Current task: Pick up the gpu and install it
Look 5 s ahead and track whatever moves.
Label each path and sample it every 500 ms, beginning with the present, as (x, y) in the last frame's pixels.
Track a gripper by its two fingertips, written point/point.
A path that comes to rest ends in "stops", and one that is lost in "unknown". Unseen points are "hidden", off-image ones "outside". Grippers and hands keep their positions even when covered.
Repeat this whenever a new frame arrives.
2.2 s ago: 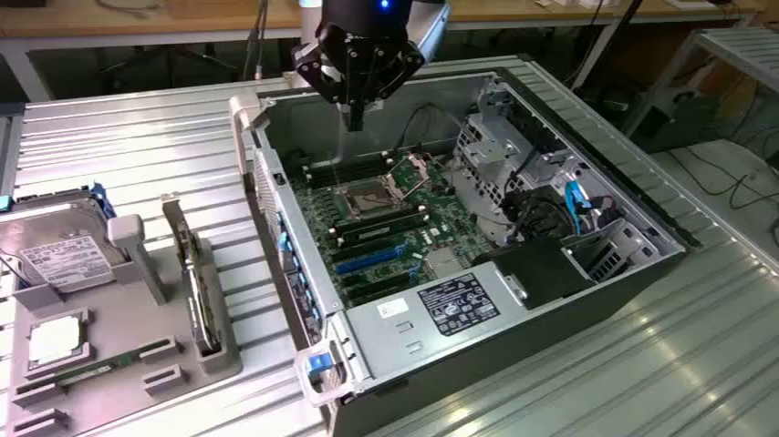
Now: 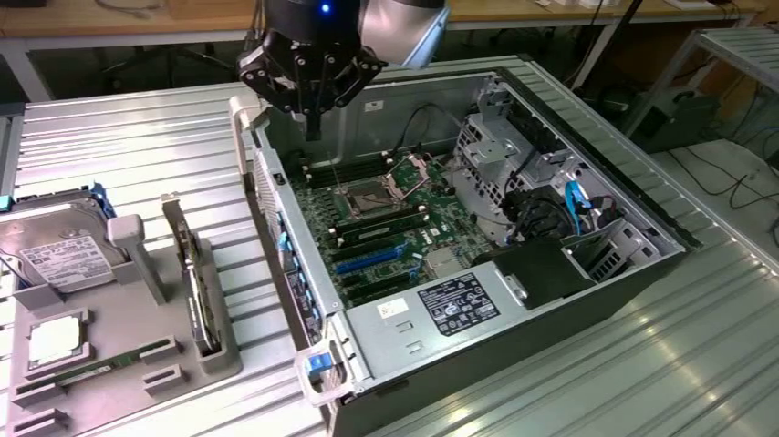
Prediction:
gripper: (311, 134)/(311, 134) (302, 136)/(301, 136) (291, 140)/(291, 140) (285, 142)/(285, 142) (282, 144)/(281, 145) (276, 147)/(275, 147) (265, 152)/(264, 152) (259, 158)/(258, 158) (252, 164)/(251, 164) (244, 171)/(243, 171) (233, 178)/(233, 178)

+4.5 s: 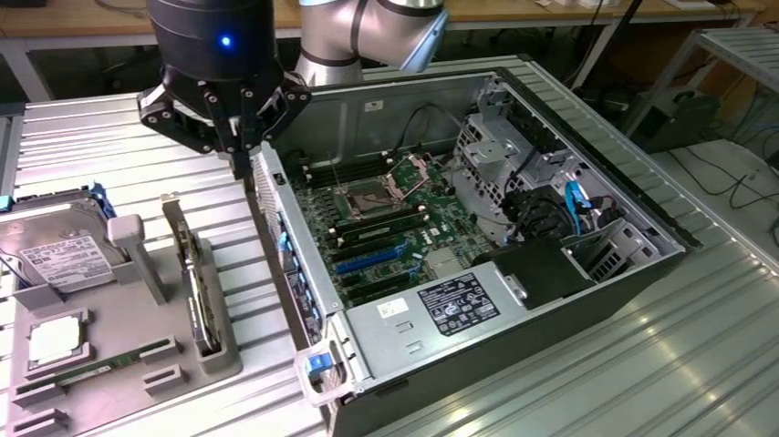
gripper: (244, 171)/(243, 171) (233, 178)/(233, 178) (219, 184)/(219, 184) (197, 189)/(196, 189) (182, 192)/(181, 192) (172, 195)/(171, 195) (162, 198)/(161, 198) (151, 201)/(151, 201) stops

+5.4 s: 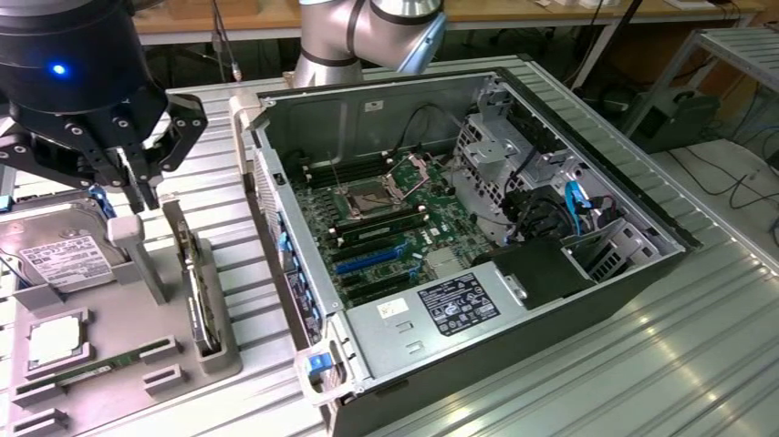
gripper: (149, 202)/(144, 203) (161, 199)/(131, 206) (177, 193)/(112, 208) (182, 198)/(110, 215) (185, 205)/(114, 222) (189, 215)/(121, 231) (192, 223)/(125, 239) (195, 231)/(129, 247) (197, 237)/(133, 253) (200, 243)/(137, 259) (203, 250)/(141, 266)

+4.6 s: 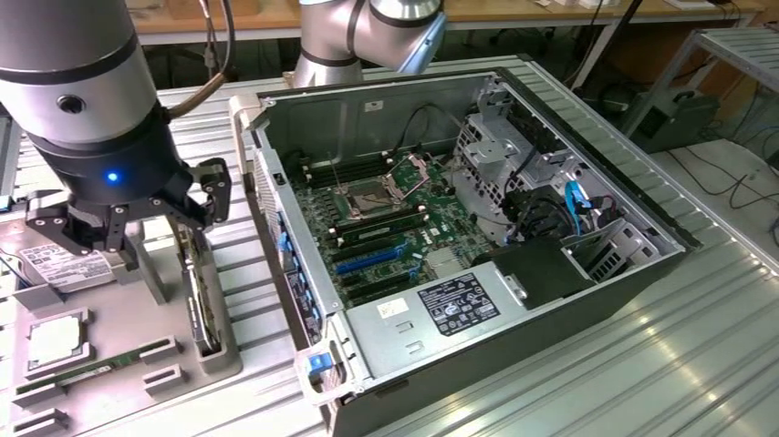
gripper: (200, 244)/(137, 261) (203, 251)/(142, 268) (207, 259)/(146, 276) (210, 264)/(151, 280) (213, 269)/(155, 286) (215, 273)/(159, 290) (217, 278)/(162, 294) stops

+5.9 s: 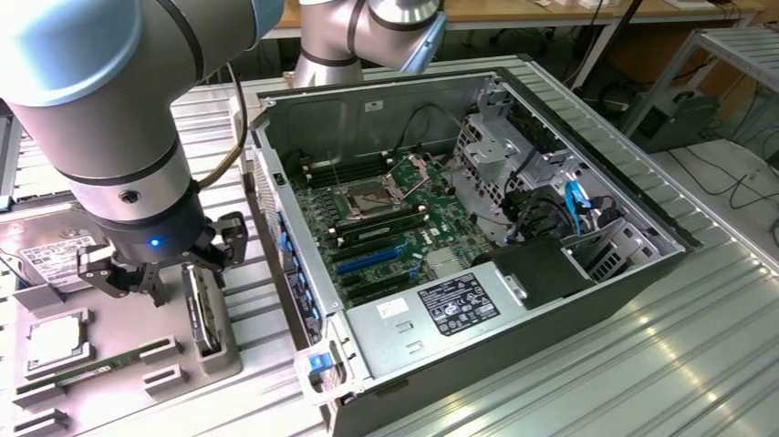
gripper: (218, 281)/(164, 297) (219, 285)/(166, 301) (220, 287)/(168, 302) (220, 288)/(168, 303) (220, 288)/(169, 303) (214, 291)/(178, 302) (214, 291)/(181, 301) (209, 293)/(187, 300) stops

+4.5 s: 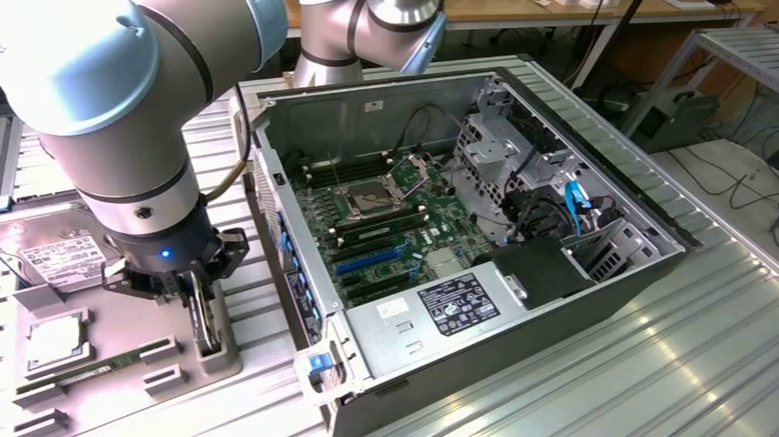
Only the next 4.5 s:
graphics card: (195, 279) (195, 279) (193, 277) (191, 274) (189, 271) (186, 268) (184, 265) (181, 260) stops
gripper: (206, 294)/(189, 299) (206, 294)/(189, 299) (206, 292)/(188, 297) (204, 288)/(187, 294) (203, 285)/(185, 290) (201, 281)/(184, 286) (200, 278)/(182, 283) (199, 274)/(180, 279) stops

